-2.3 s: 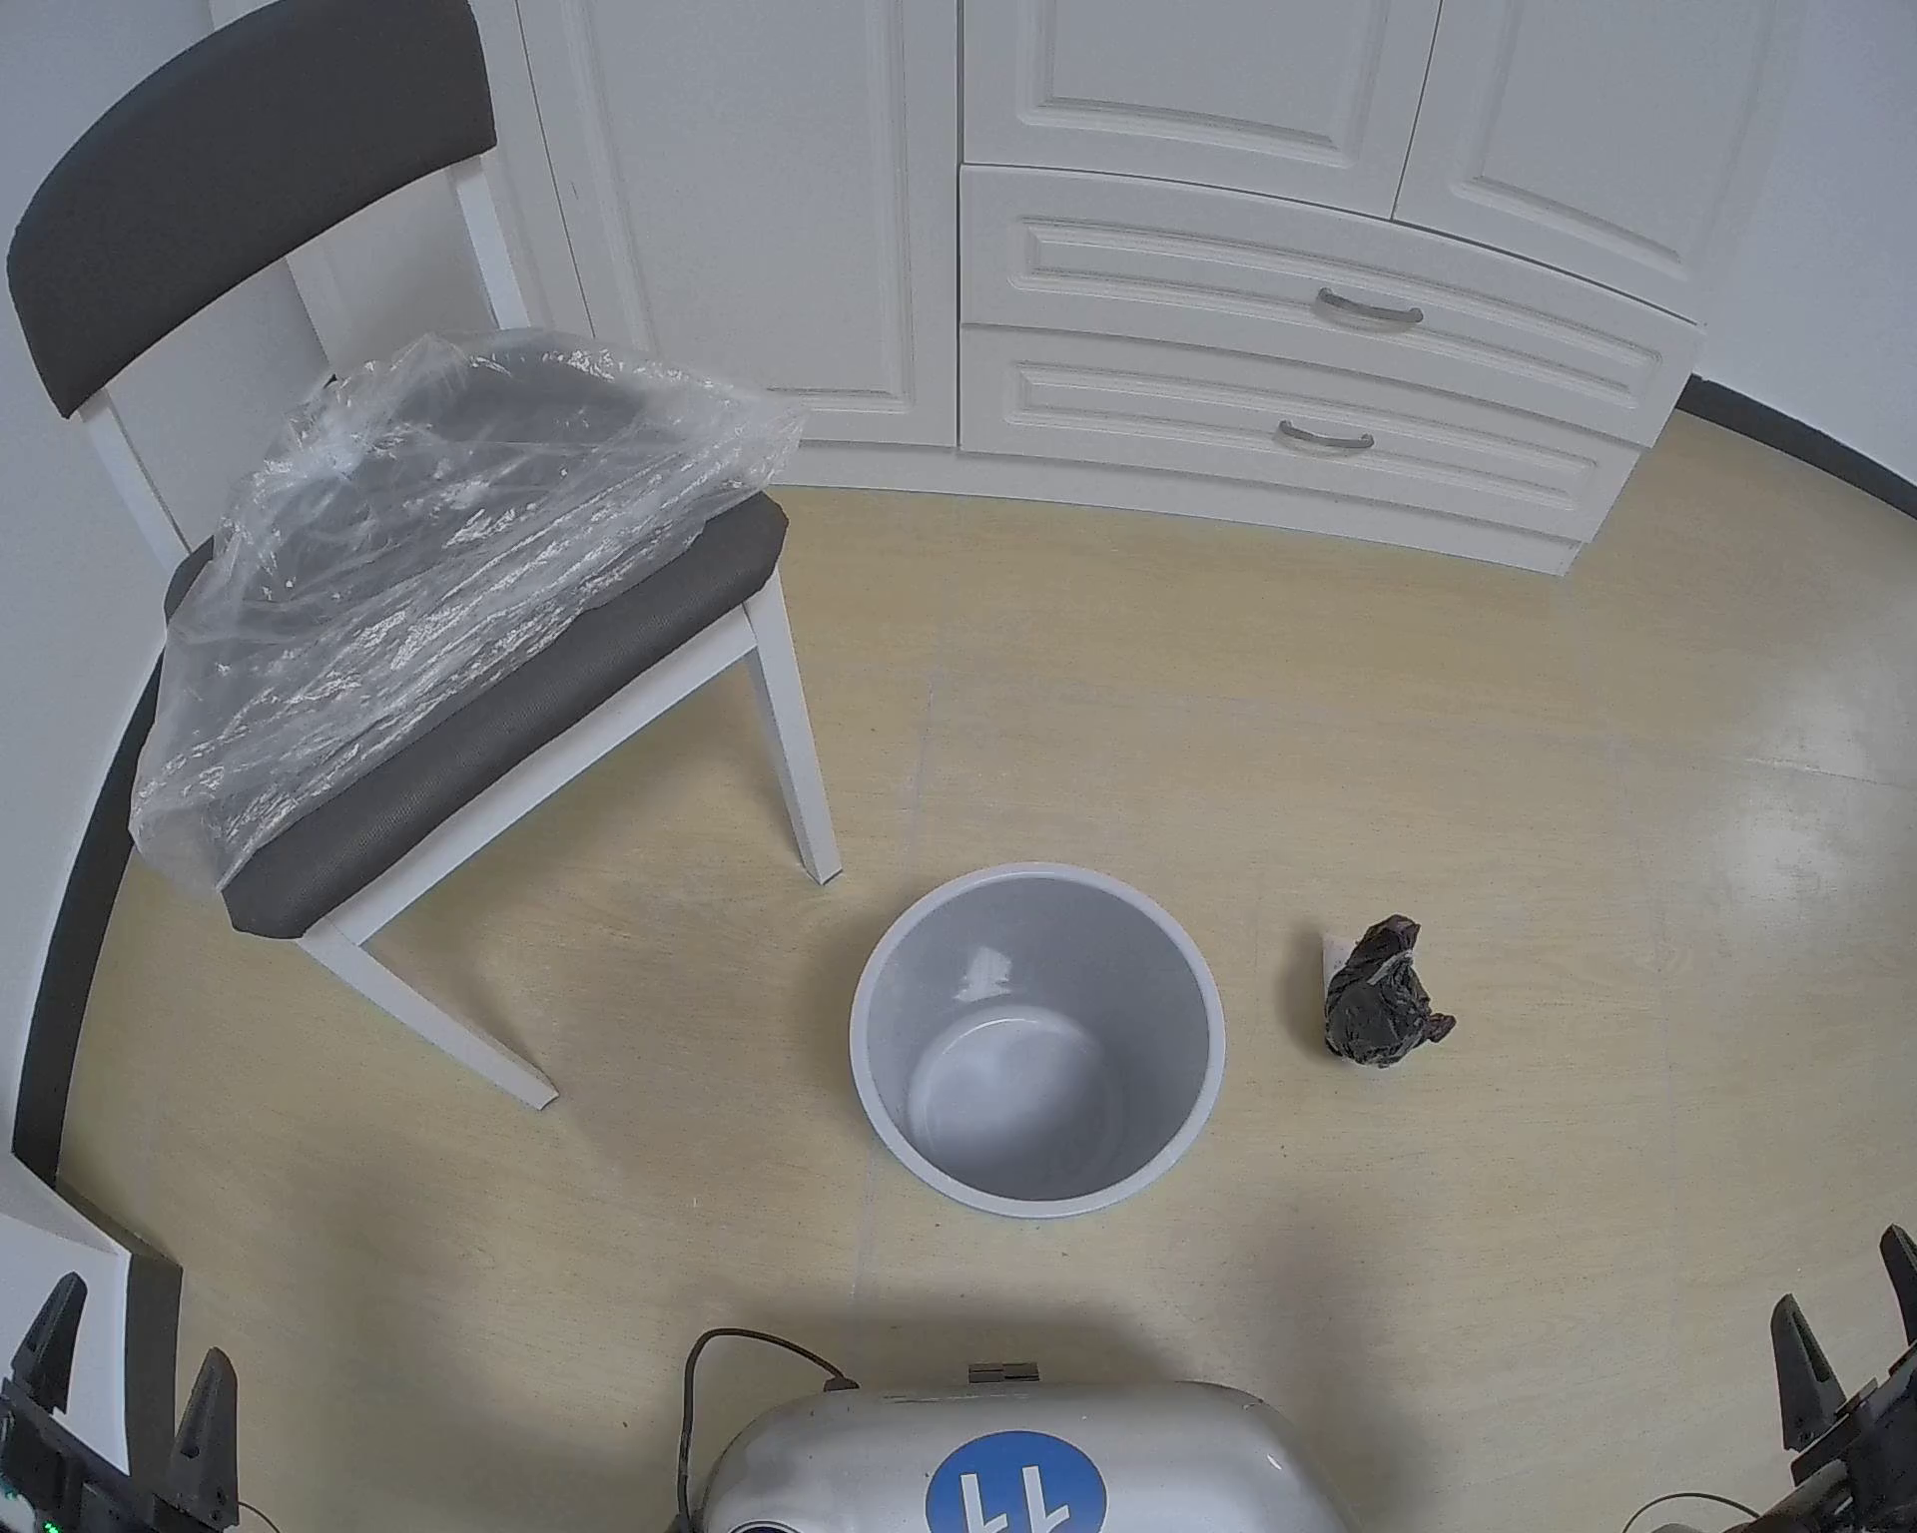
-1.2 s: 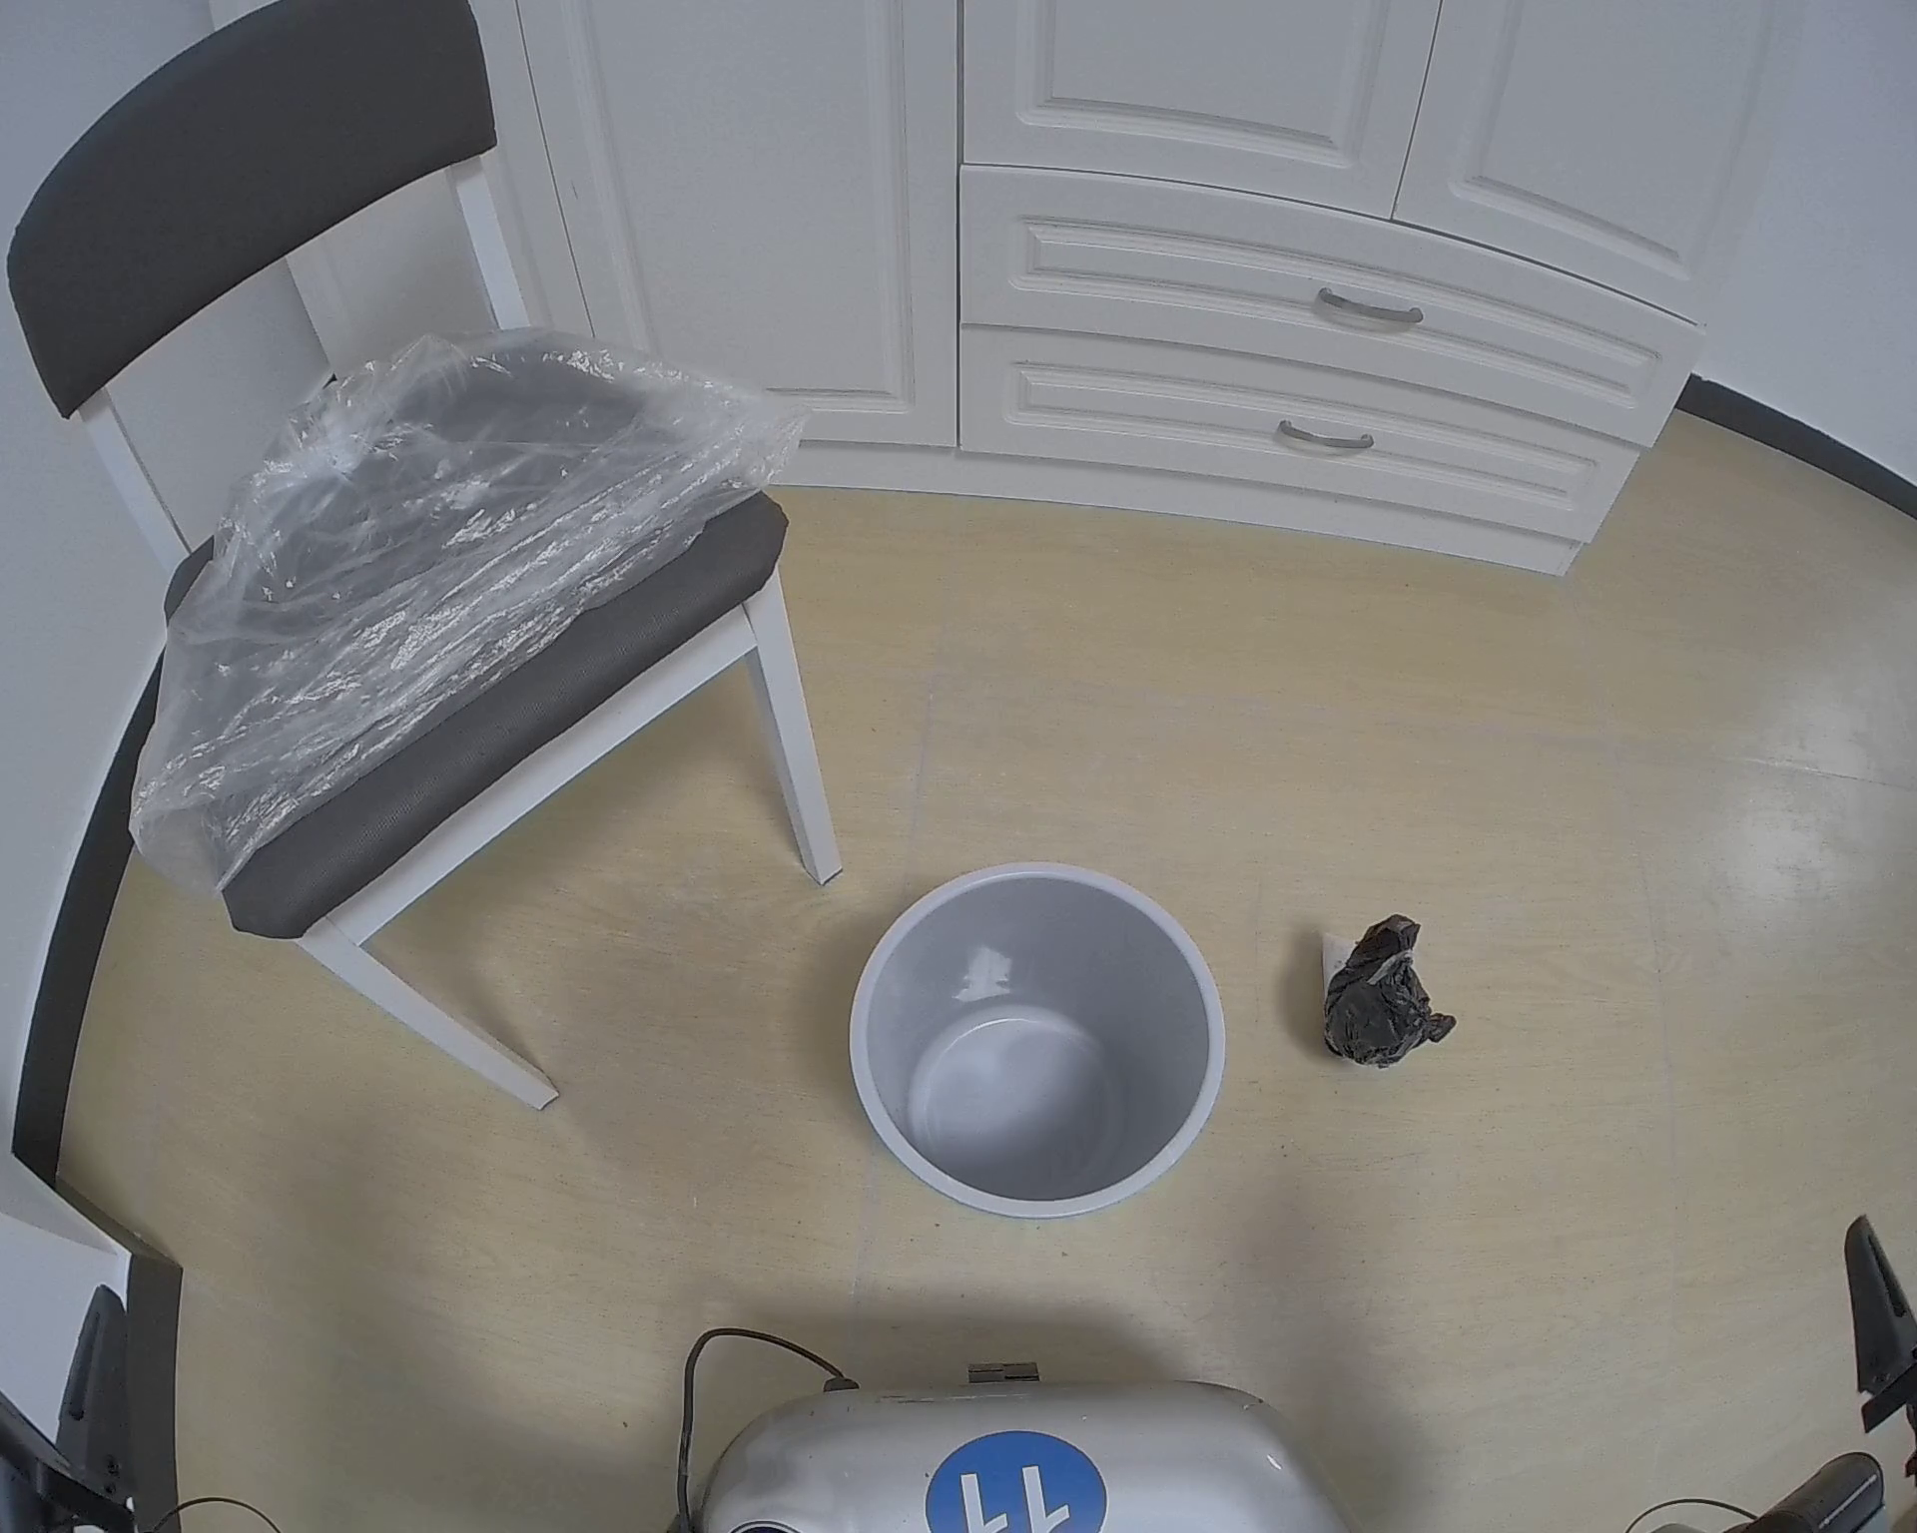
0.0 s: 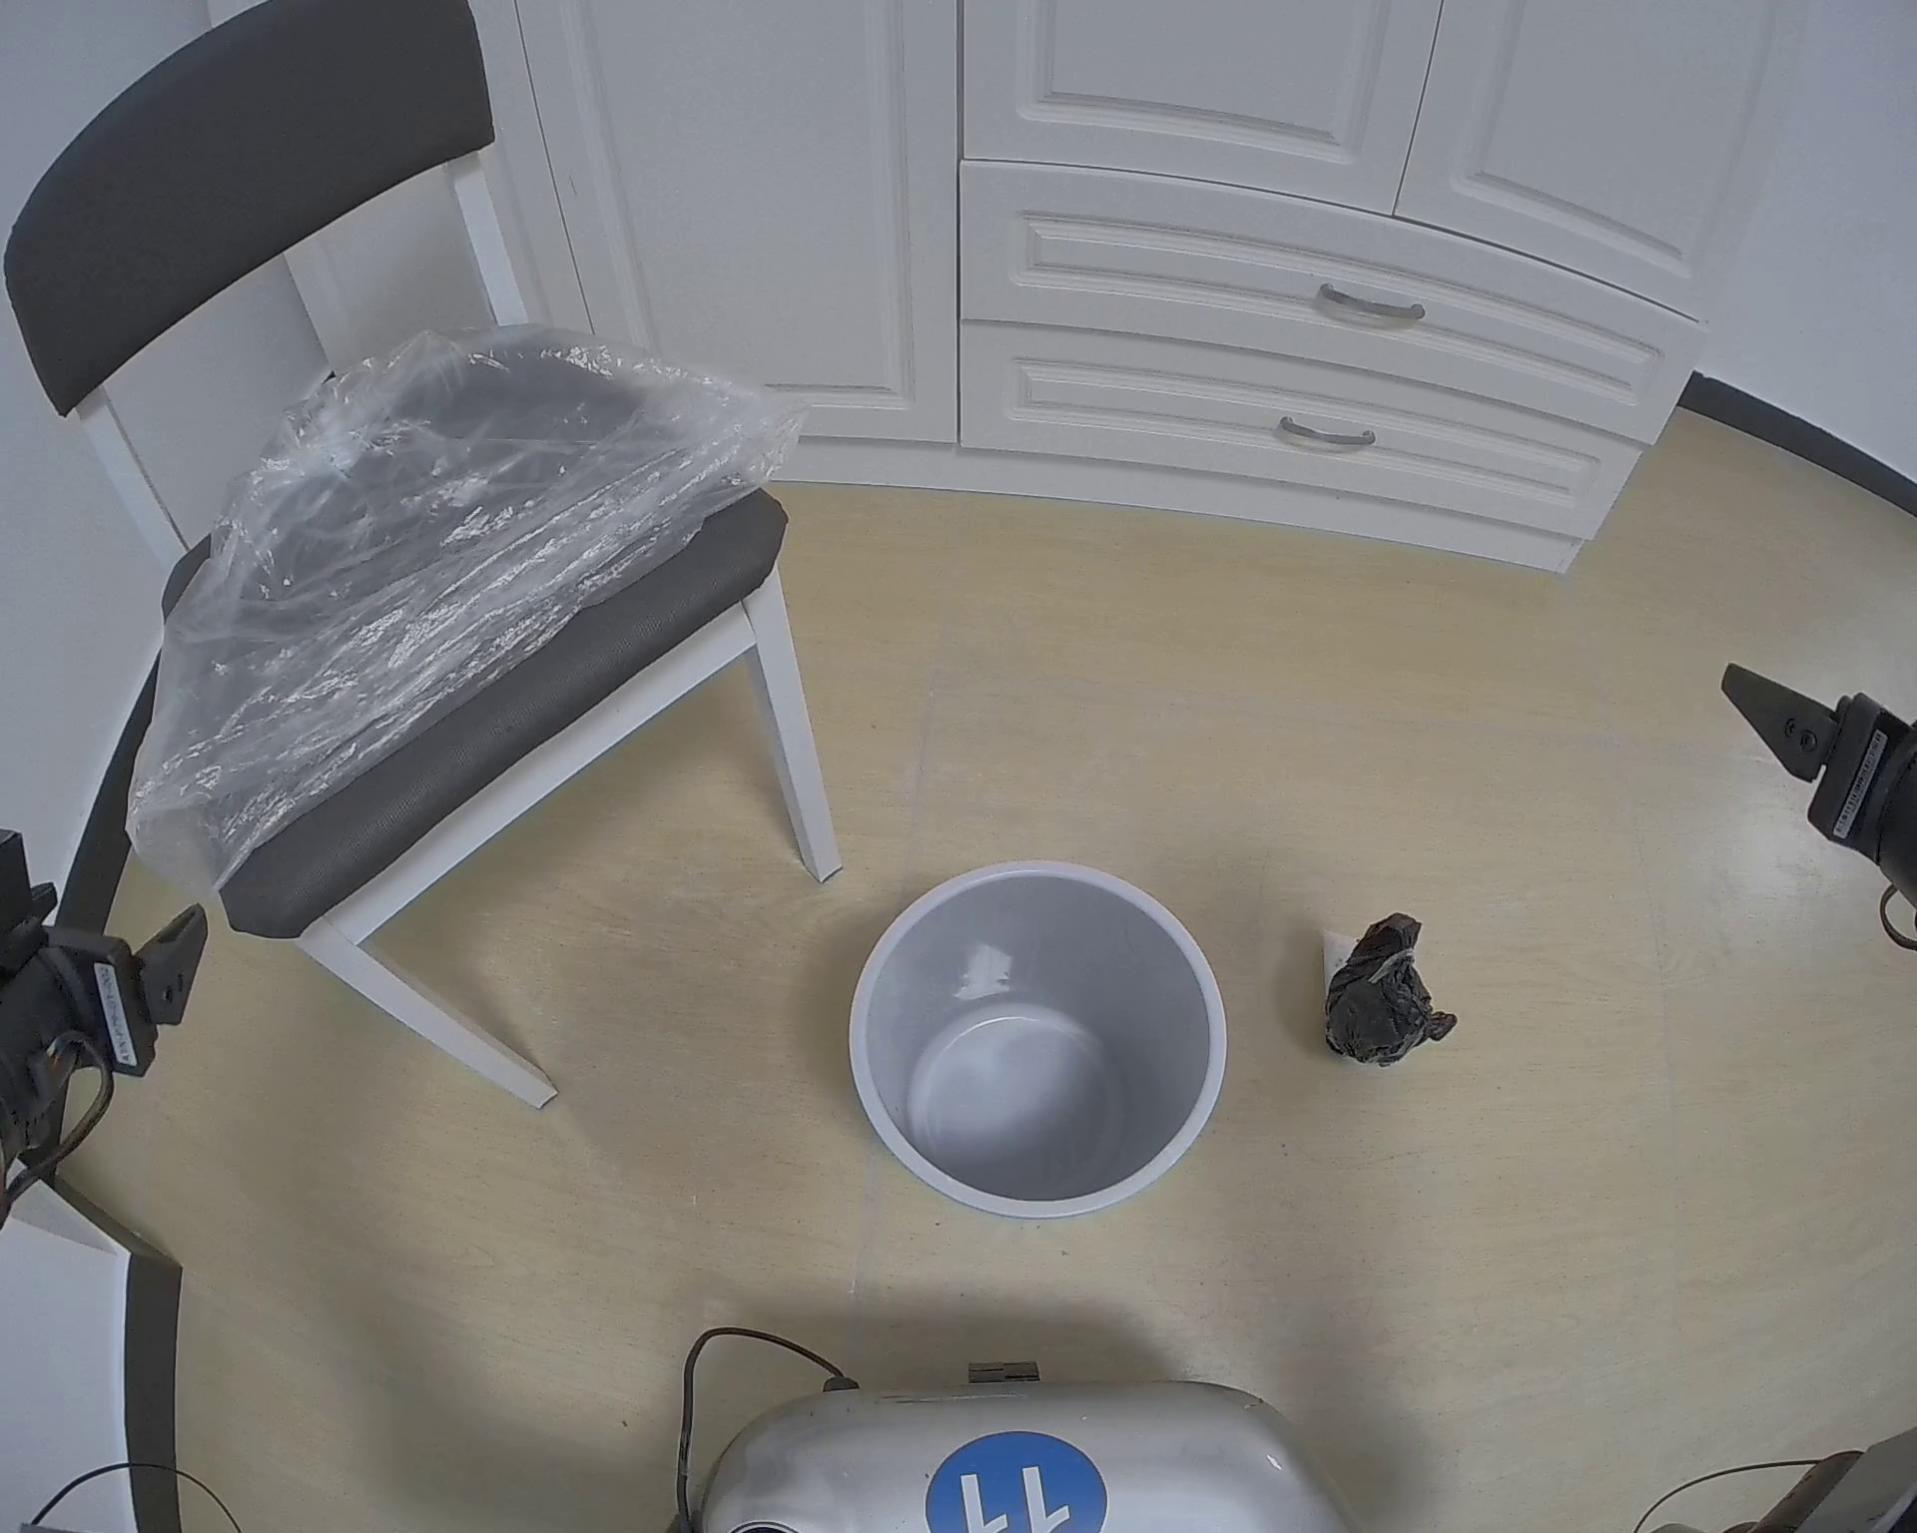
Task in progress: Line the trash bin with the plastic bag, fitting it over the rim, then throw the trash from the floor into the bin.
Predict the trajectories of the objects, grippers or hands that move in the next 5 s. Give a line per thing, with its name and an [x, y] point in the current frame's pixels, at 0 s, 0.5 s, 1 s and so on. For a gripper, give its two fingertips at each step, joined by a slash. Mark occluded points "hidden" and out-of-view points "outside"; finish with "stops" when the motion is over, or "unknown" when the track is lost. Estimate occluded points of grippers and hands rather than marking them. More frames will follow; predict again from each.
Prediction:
clear plastic bag: [443, 578] [443, 578] [443, 578] [443, 576] [443, 570] [439, 563] [432, 566] [425, 568] [445, 554] [489, 525] [555, 500]
robot's left gripper: [52, 900]/[193, 918] [75, 877]/[204, 869] [75, 852]/[199, 827] [44, 839]/[169, 811] [42, 840]/[167, 815] [40, 832]/[163, 803] [37, 826]/[160, 797] [88, 817]/[109, 812] [107, 799]/[114, 797] [253, 720]/[261, 720] [411, 599]/[421, 600]
robot's right gripper: [1734, 676]/[1839, 730] [1671, 660]/[1781, 720] [1668, 657]/[1778, 718] [1666, 640]/[1776, 704] [1656, 636]/[1761, 706] [1651, 640]/[1757, 709] [1651, 640]/[1757, 709] [1647, 649]/[1754, 717] [1616, 666]/[1726, 728] [1490, 599]/[1621, 636] [1346, 732]/[1501, 734]

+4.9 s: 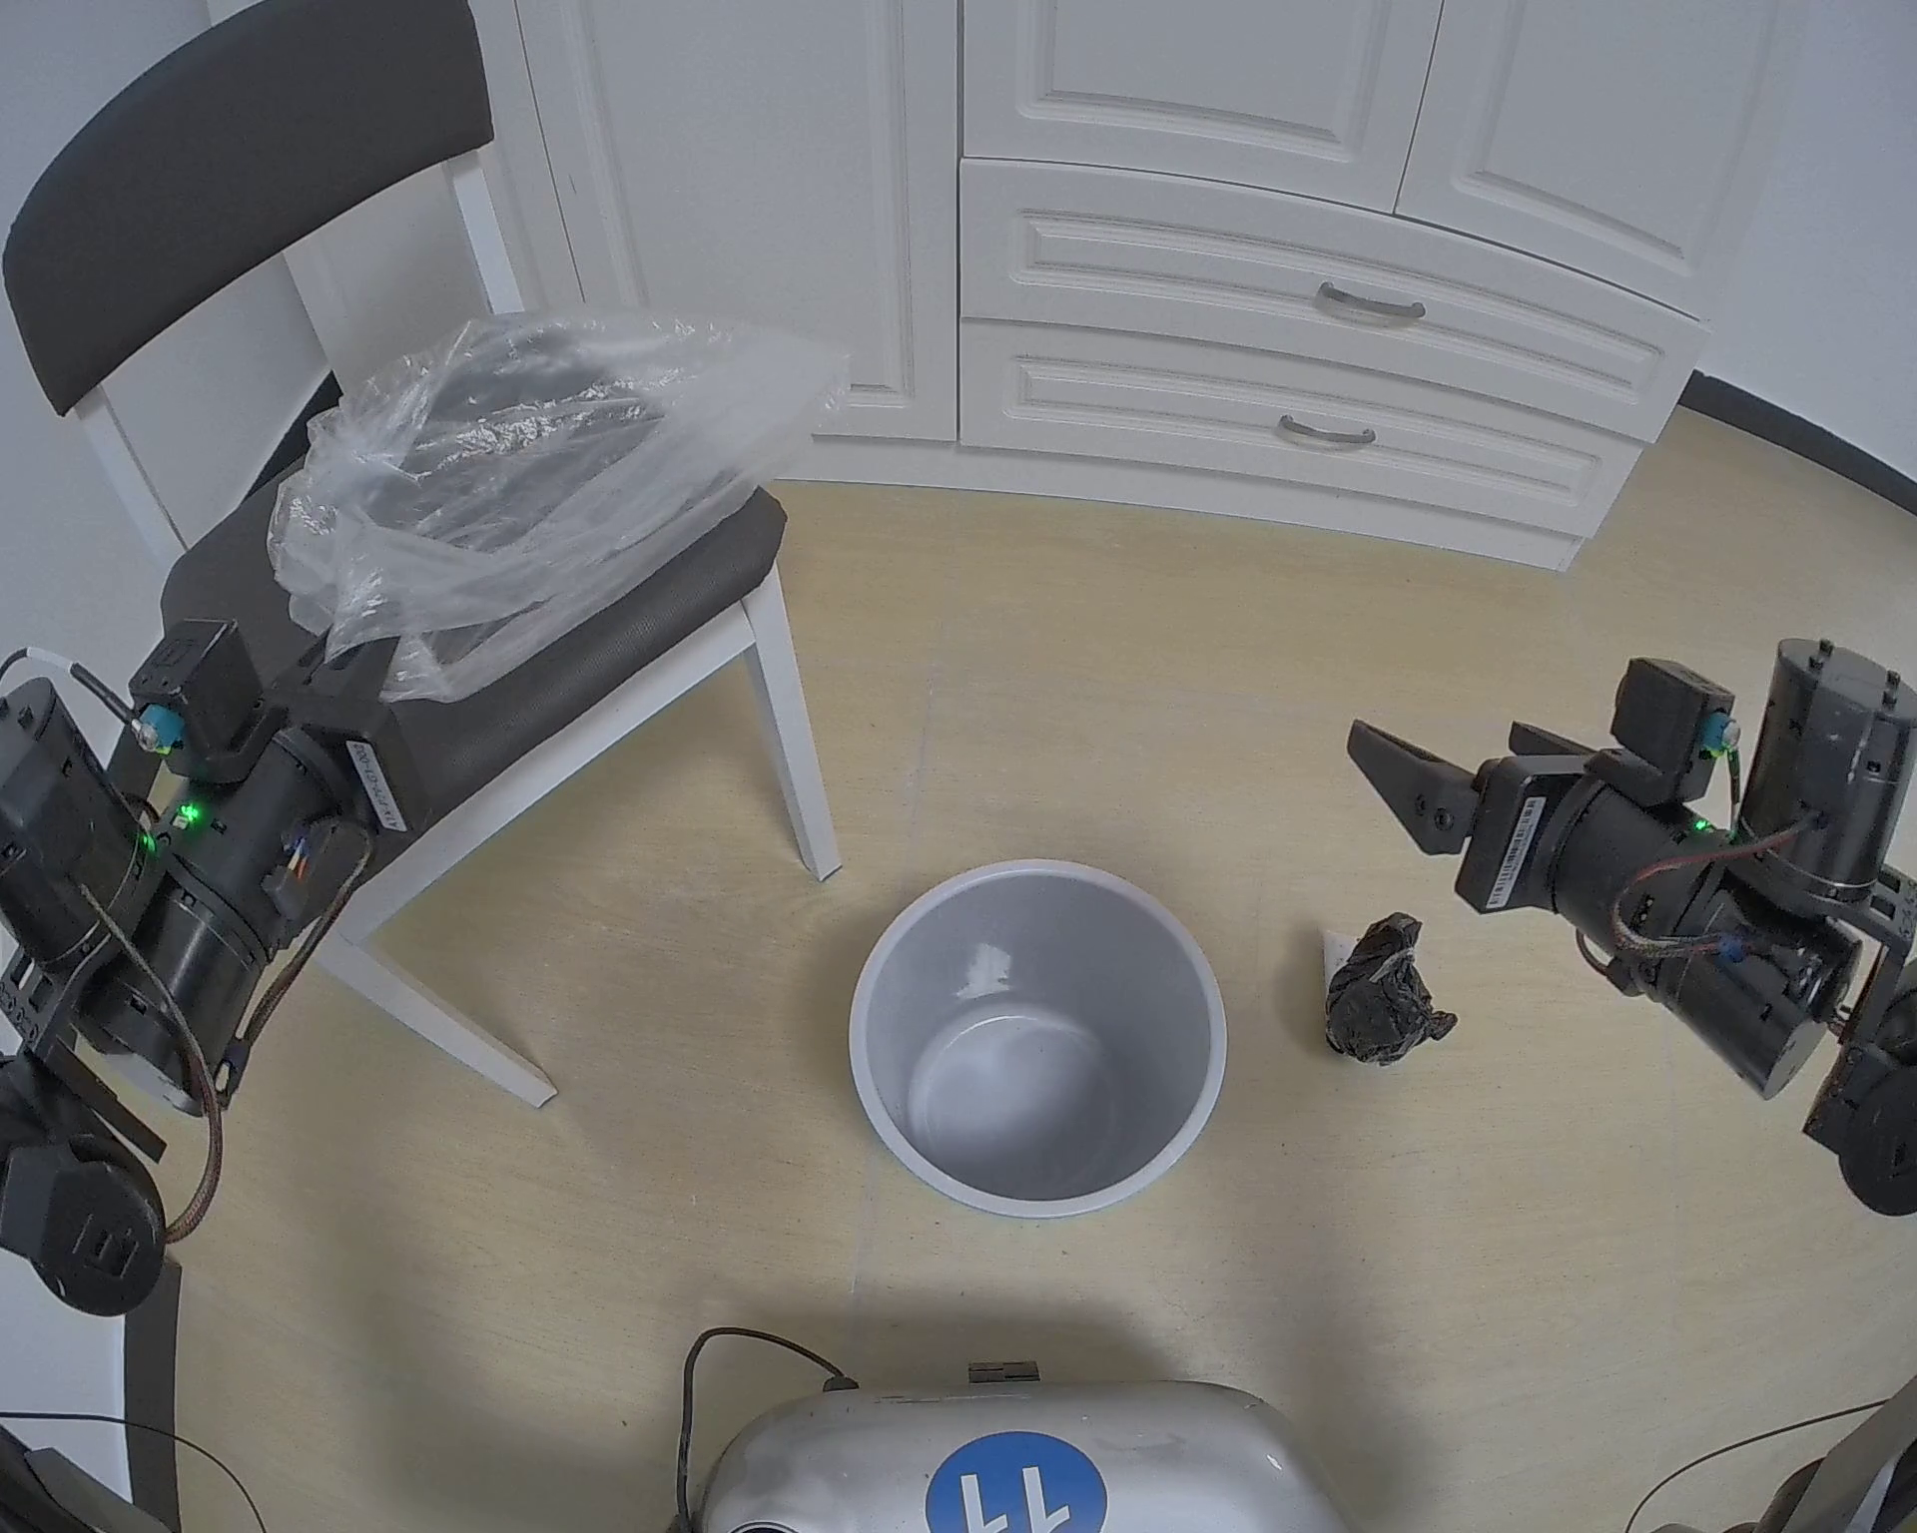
clear plastic bag: [542, 491] [608, 537] [674, 583] [731, 637] [757, 738] [746, 811] [711, 815] [671, 805] [702, 816] [733, 827] [789, 850]
robot's left gripper: [384, 610]/[394, 611] [456, 598]/[467, 600] [496, 577]/[508, 579] [484, 571]/[496, 574] [467, 591]/[479, 595] [441, 552]/[452, 555] [410, 474]/[421, 475] [369, 422]/[378, 421] [315, 377]/[322, 375] [326, 390]/[334, 387] [450, 589]/[462, 593]
robot's right gripper: [1364, 732]/[1516, 733] [1264, 811]/[1429, 794] [1199, 875]/[1376, 850] [1177, 906]/[1356, 875] [1164, 926]/[1342, 893] [1177, 937]/[1352, 903] [1147, 1009]/[1314, 966] [1050, 1098]/[1192, 1072] [1039, 1101]/[1175, 1080] [1110, 1091]/[1118, 1089] [1192, 989]/[1200, 987]

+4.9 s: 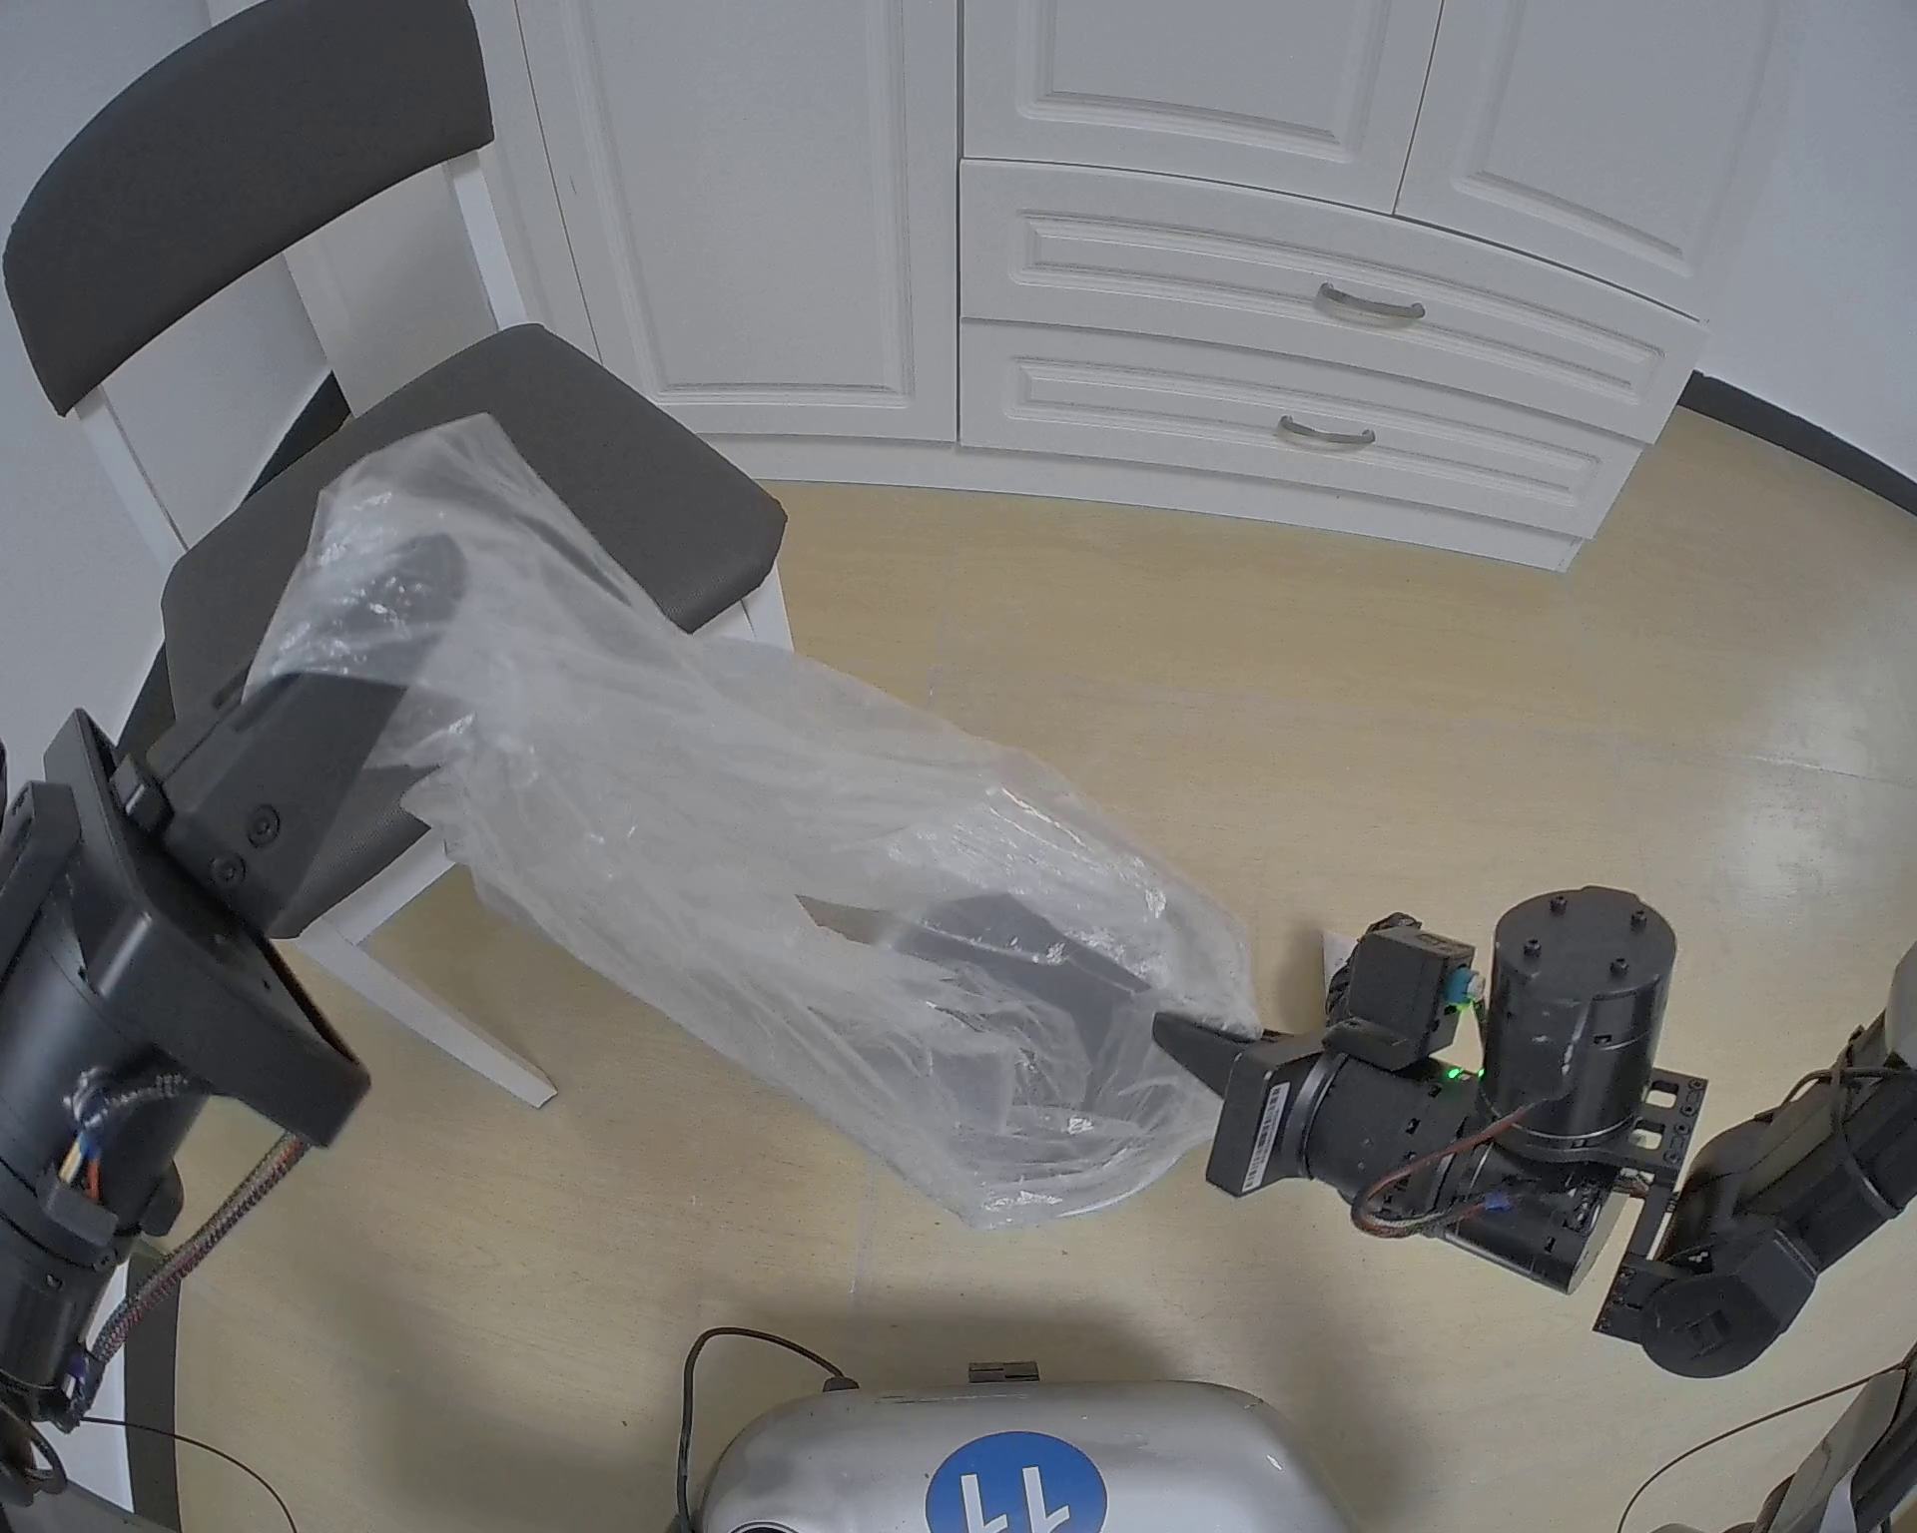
clear plastic bag: [758, 835] [914, 907] [1012, 934] [1012, 958] [1018, 1006] [1048, 971] [1078, 936] [1101, 981] [1106, 1047] [1099, 1067] [1092, 1061]
robot's left gripper: [440, 565]/[452, 568] [532, 798]/[544, 805] [516, 918]/[527, 925] [499, 925]/[509, 930] [485, 912]/[496, 917] [506, 796]/[517, 800] [716, 727]/[729, 729] [924, 818]/[938, 822] [972, 878]/[985, 882] [1003, 933]/[1015, 936] [975, 929]/[986, 930]
robot's right gripper: [1165, 1024]/[1172, 1023] [1328, 859]/[1336, 857] [1480, 864]/[1488, 861] [1529, 950]/[1537, 944] [1561, 985]/[1569, 979] [1551, 949]/[1559, 943] [1446, 888]/[1456, 883] [1305, 939]/[1316, 933] [1246, 1001]/[1257, 995] [1253, 1016]/[1263, 1011] [1223, 1006]/[1231, 1003]

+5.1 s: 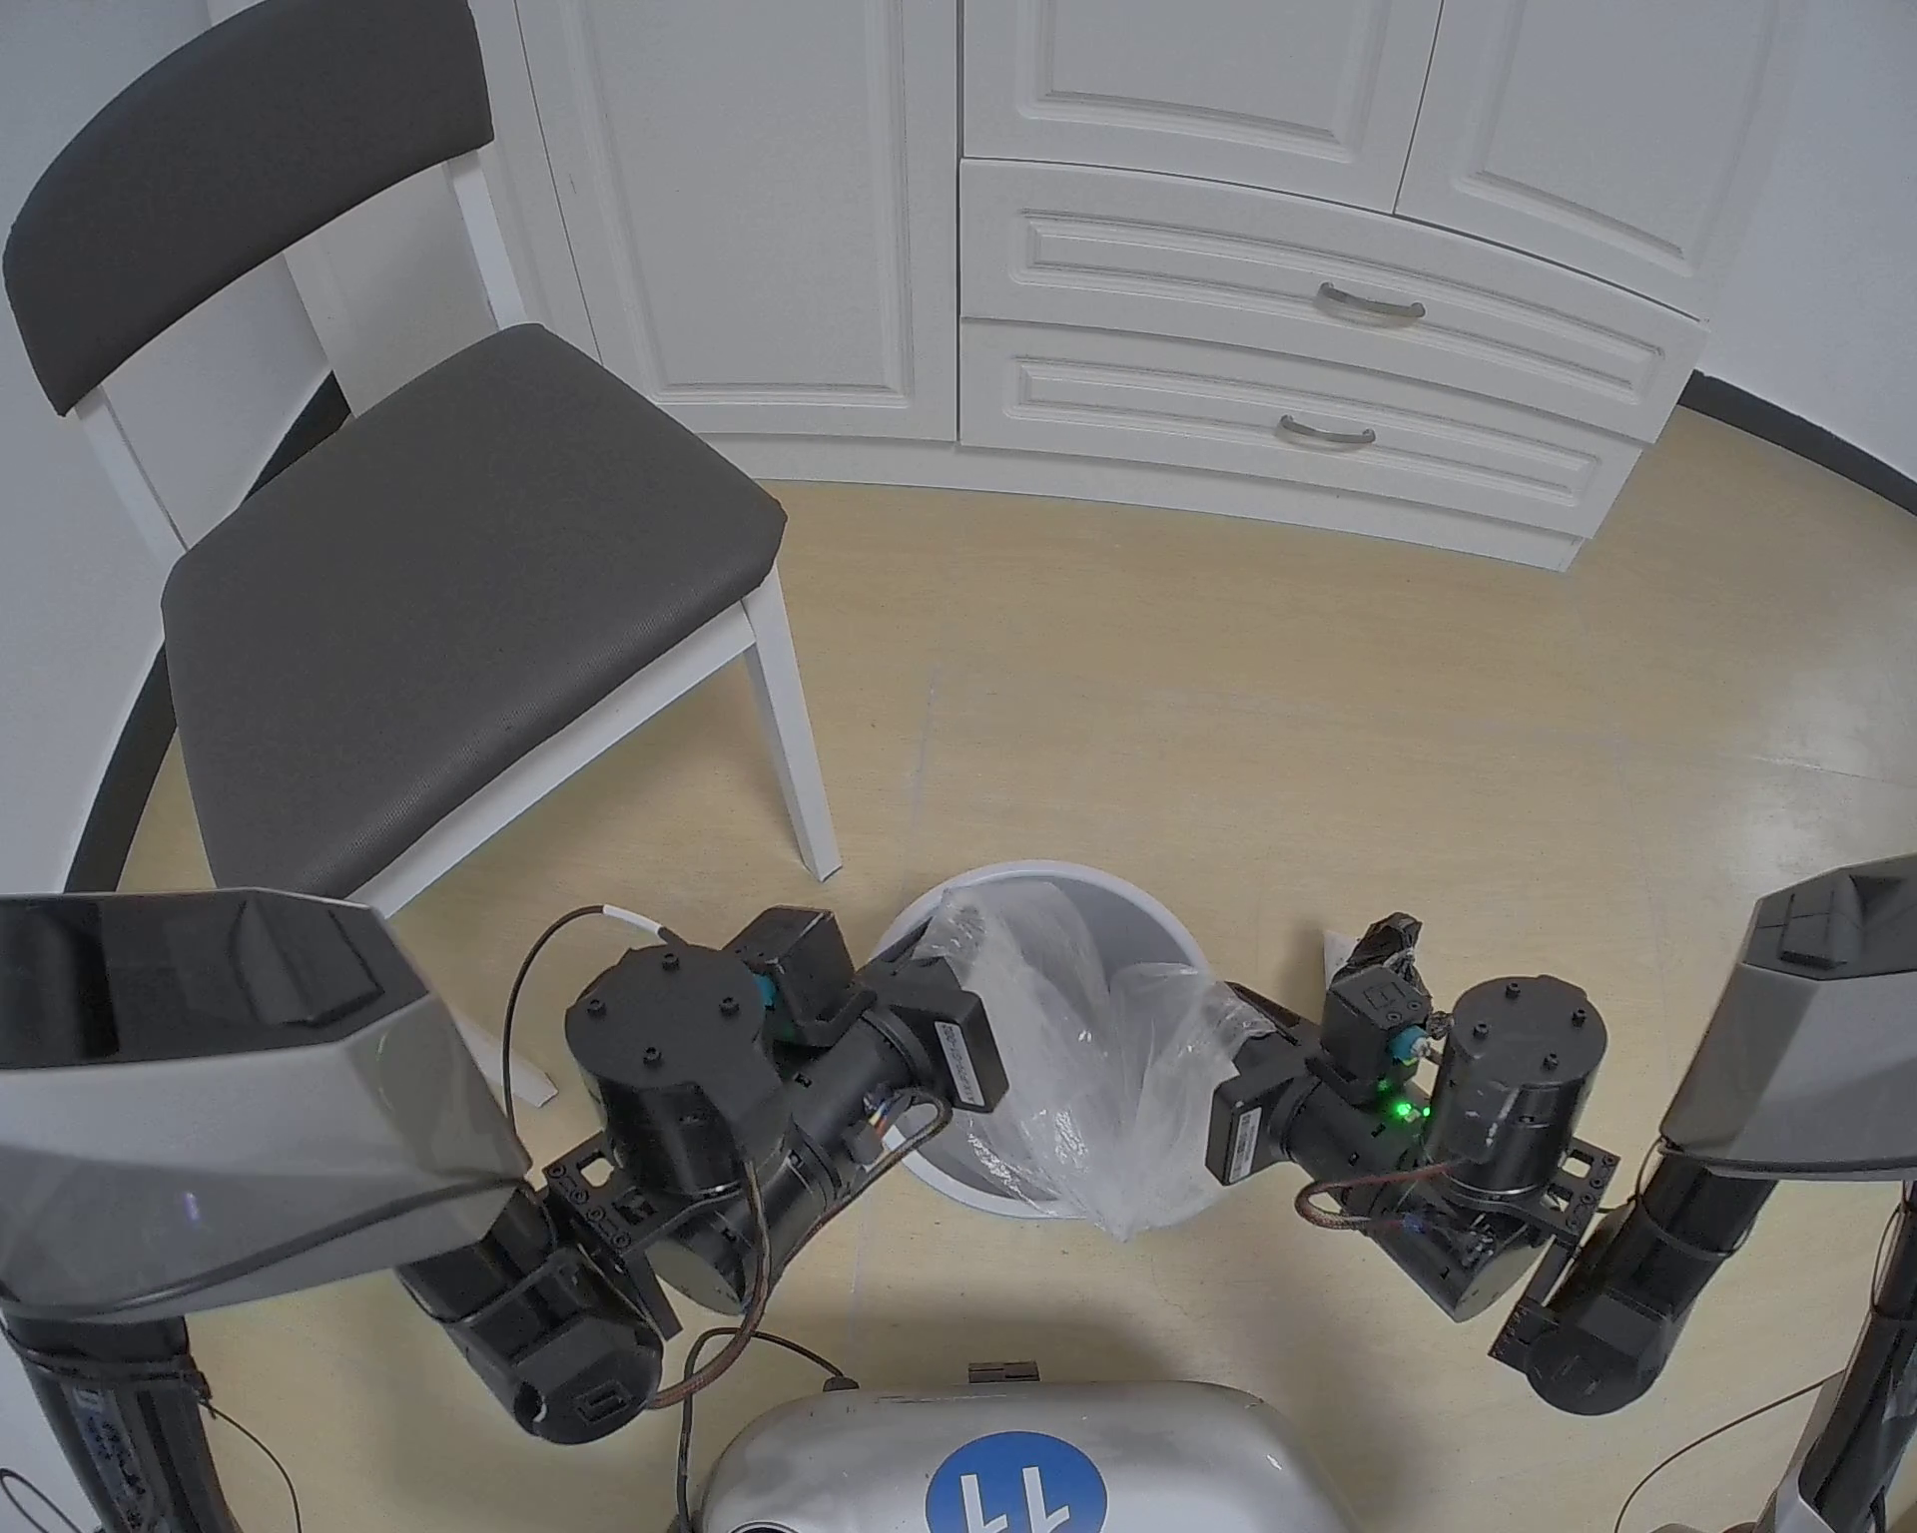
clear plastic bag: [1090, 1060] [1068, 1064] [1051, 1061] [1059, 1068] [1072, 1078] [1093, 1129] [1087, 1153] [1079, 1138] [1071, 1123] stops
robot's left gripper: [959, 921]/[969, 921] [876, 915]/[885, 915] [725, 980]/[733, 983] [688, 977]/[695, 980] [711, 1021]/[719, 1024] [720, 1129]/[727, 1135] [721, 1165]/[727, 1170] [721, 1096]/[728, 1099] [740, 1027]/[748, 1030] [735, 1039]/[742, 1042] [732, 1042]/[739, 1045]
robot's right gripper: [1214, 996]/[1222, 993] [1257, 950]/[1265, 948] [1383, 973]/[1389, 970] [1459, 1055]/[1465, 1051] [1455, 1101]/[1461, 1096] [1471, 1171]/[1477, 1165] [1453, 1223]/[1458, 1216] [1396, 1187]/[1401, 1182] [1373, 1140]/[1379, 1135] [1324, 1247]/[1419, 1139] [1383, 1247]/[1448, 1115]

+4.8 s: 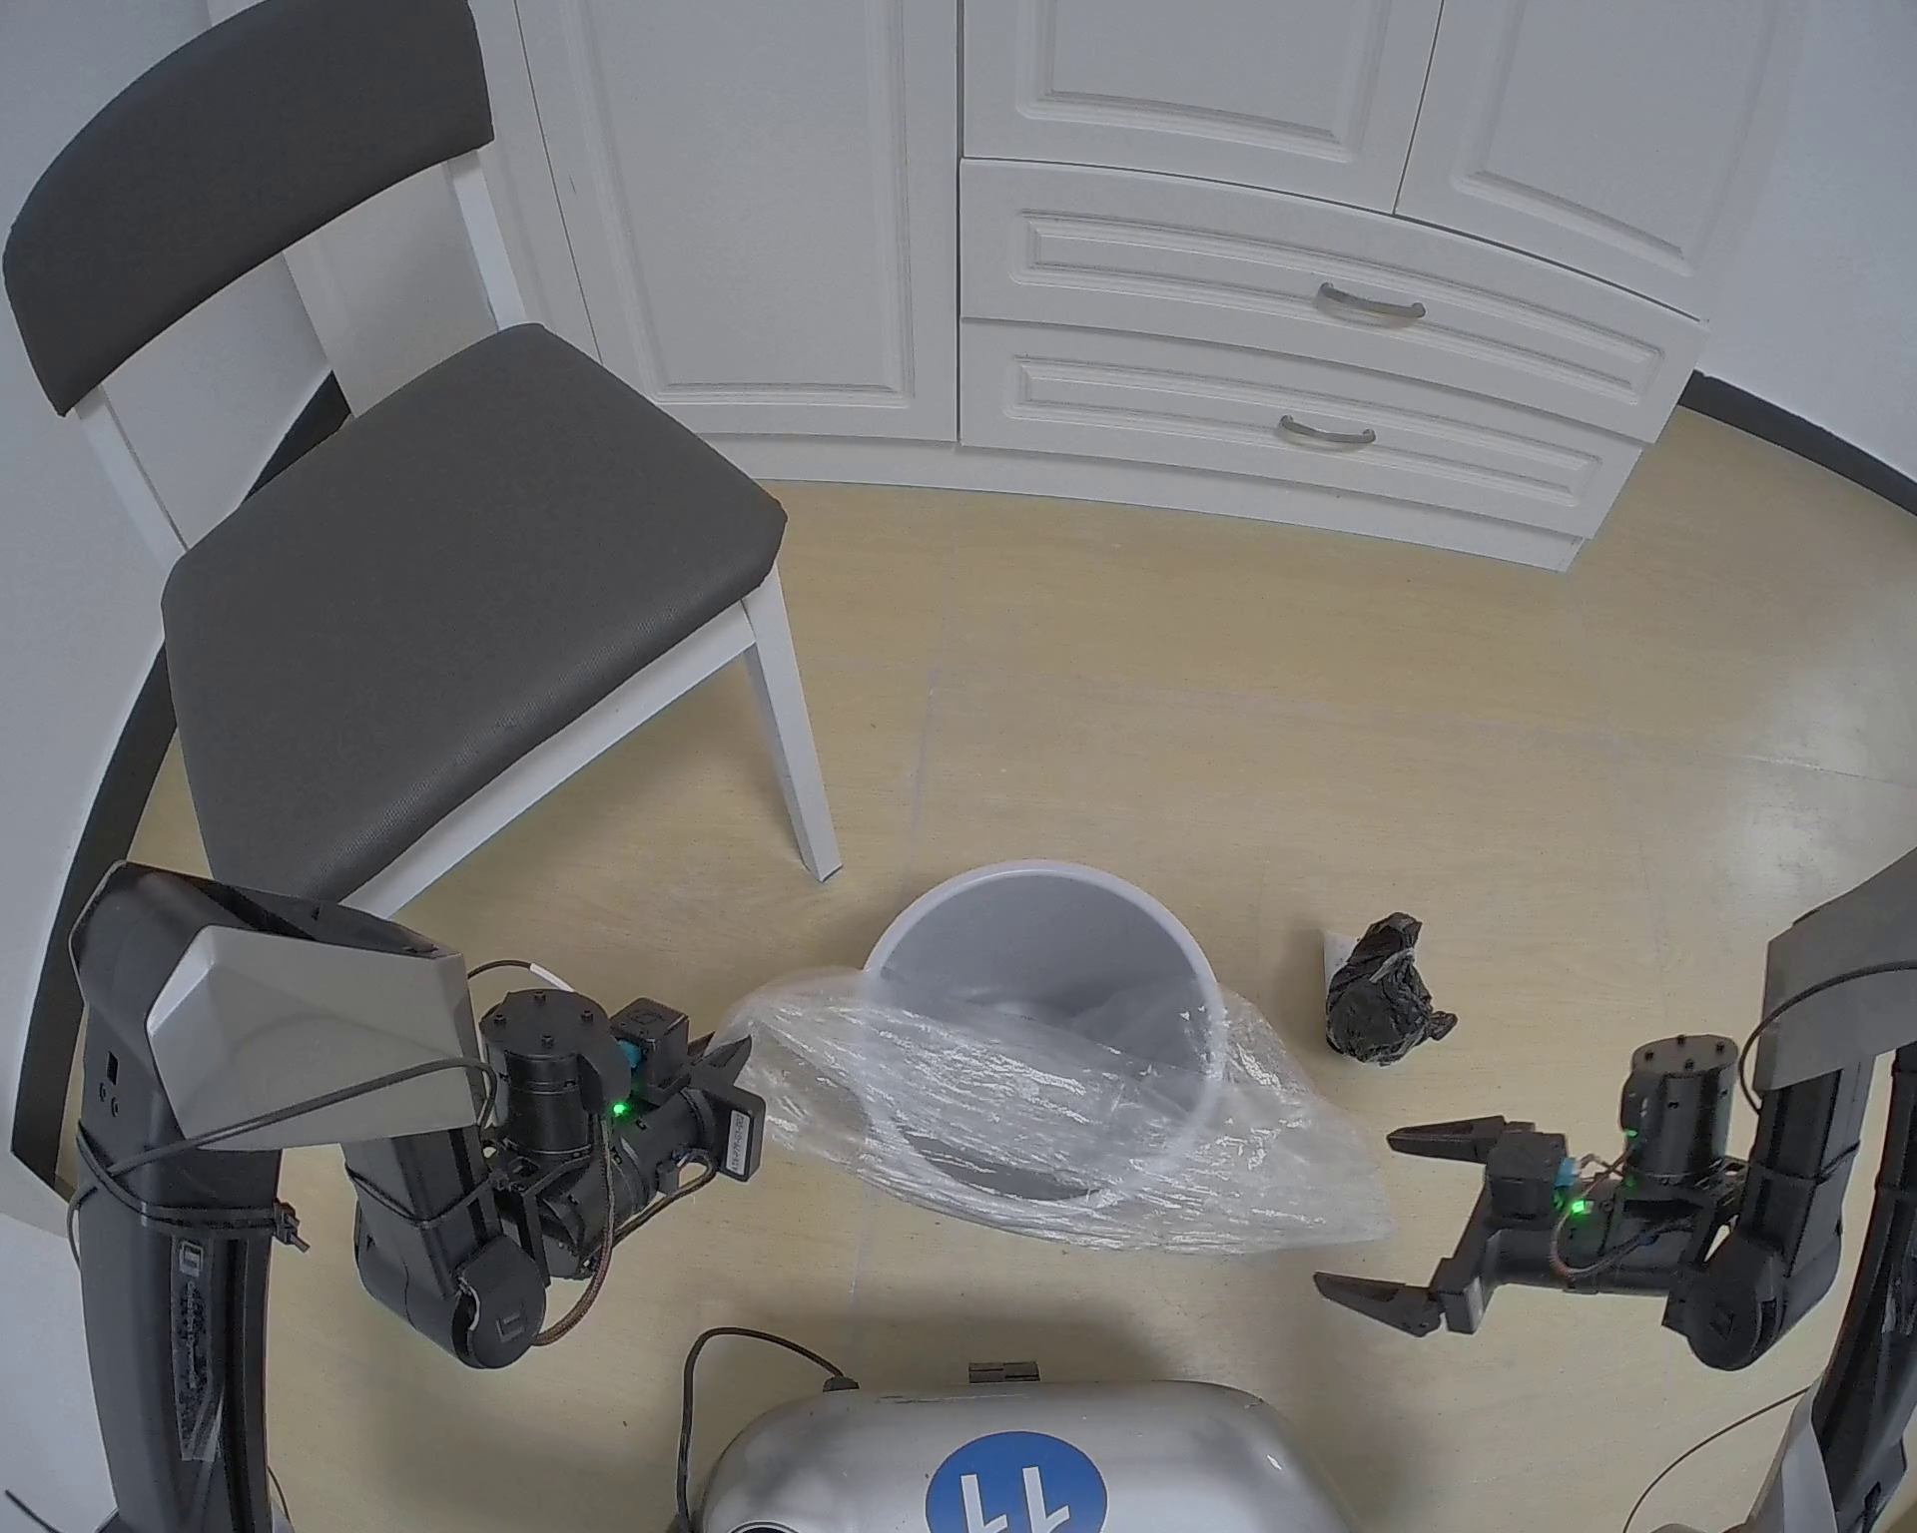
robot's left gripper: [734, 1040]/[741, 1043] [729, 1046]/[737, 1050] [729, 1049]/[737, 1052] [674, 1033]/[798, 1086] [667, 1039]/[798, 1104] [655, 1017]/[787, 1081] stops
robot's right gripper: [1327, 1284]/[1397, 1150] [1398, 1198]/[1469, 1073] [1346, 1042]/[1479, 961] [1147, 1095]/[1299, 969] [1023, 1153]/[1122, 996] [978, 1177]/[1064, 1031] [972, 1139]/[1061, 1006] [1018, 1041]/[1040, 1011] [1024, 1066]/[1029, 1059] [992, 1160]/[1026, 1104] [966, 1146]/[1059, 1009]

